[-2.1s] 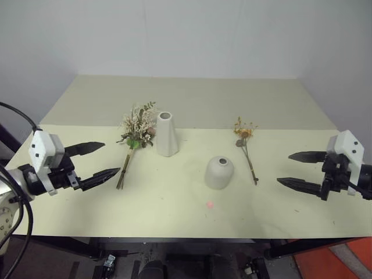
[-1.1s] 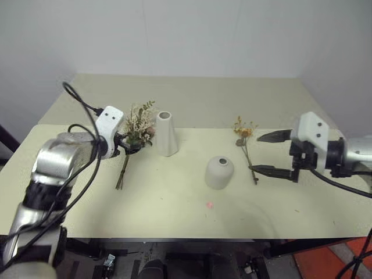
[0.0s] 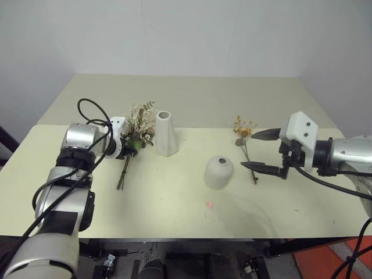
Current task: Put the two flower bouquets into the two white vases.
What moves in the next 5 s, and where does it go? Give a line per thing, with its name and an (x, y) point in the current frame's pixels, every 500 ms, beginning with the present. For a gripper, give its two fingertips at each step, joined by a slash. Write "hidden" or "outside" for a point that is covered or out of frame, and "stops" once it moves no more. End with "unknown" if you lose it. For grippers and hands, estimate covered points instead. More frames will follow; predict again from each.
large cream and pink bouquet: (136, 135) (112, 73) (67, 36) (107, 29) (115, 32) (124, 36) (140, 45) (153, 51) (159, 59) (161, 69) (160, 77)
left gripper: (134, 151)/(137, 153) (116, 101)/(119, 103) (104, 51)/(106, 49) (135, 47)/(137, 45) (141, 51)/(144, 49) (147, 62)/(149, 61) (158, 70)/(162, 69) (160, 78)/(174, 79) (150, 88)/(168, 99) (135, 101)/(148, 124) (126, 114)/(134, 147)
right gripper: (250, 137)/(240, 163) (250, 137)/(239, 163) (253, 140)/(240, 167) (262, 141)/(248, 167) (262, 140)/(248, 165) (263, 139)/(248, 164) (267, 135)/(251, 160) (269, 134)/(252, 159) (264, 134)/(250, 156) (254, 135)/(245, 151) (246, 137)/(241, 148)

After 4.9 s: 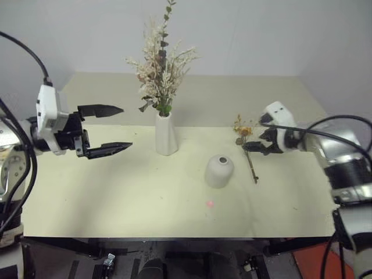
large cream and pink bouquet: (162, 77) (154, 76) stops
small yellow and orange bouquet: (245, 141) (240, 139) (242, 133) (276, 56) (262, 59) (249, 73) (241, 86) (237, 97) (232, 109) (225, 123) (223, 128)
left gripper: (124, 110)/(133, 144) (134, 126)/(142, 159) (134, 125)/(143, 158) (131, 121)/(140, 155) (131, 124)/(139, 157) (131, 124)/(140, 157) (130, 125)/(138, 157) (129, 124)/(137, 157) (129, 123)/(138, 156) (129, 124)/(139, 157) (122, 126)/(133, 158)
right gripper: (247, 135)/(242, 146) (239, 146)/(238, 154) (244, 143)/(243, 145) (263, 89)/(260, 91) (244, 94)/(242, 95) (229, 105)/(227, 106) (224, 113)/(221, 115) (221, 120)/(219, 121) (221, 128)/(216, 130) (233, 137)/(224, 142) (291, 158)/(278, 178)

